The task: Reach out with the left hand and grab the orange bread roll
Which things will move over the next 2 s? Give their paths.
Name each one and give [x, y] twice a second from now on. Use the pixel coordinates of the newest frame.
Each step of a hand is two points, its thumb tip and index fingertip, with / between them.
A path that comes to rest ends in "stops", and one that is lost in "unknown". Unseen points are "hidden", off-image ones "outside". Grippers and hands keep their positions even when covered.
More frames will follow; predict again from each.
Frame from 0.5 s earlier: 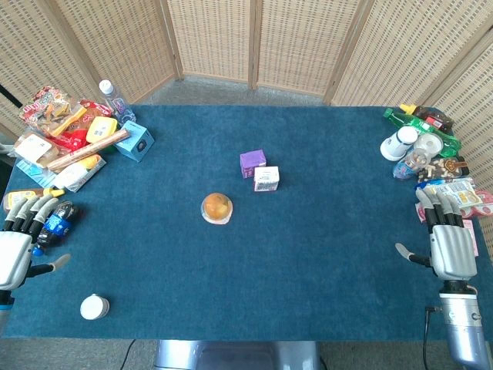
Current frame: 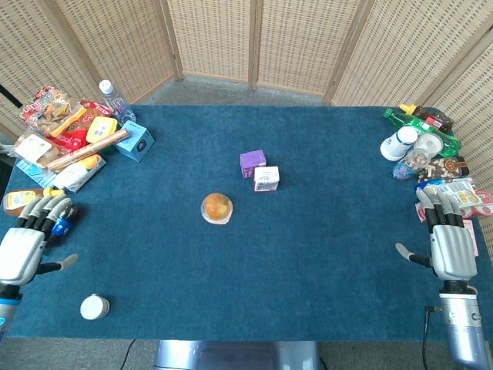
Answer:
left robot hand: [77, 256]/[70, 200] [140, 243]/[154, 191] [189, 234]/[209, 186] [207, 231]/[227, 184] [215, 227]/[229, 193]

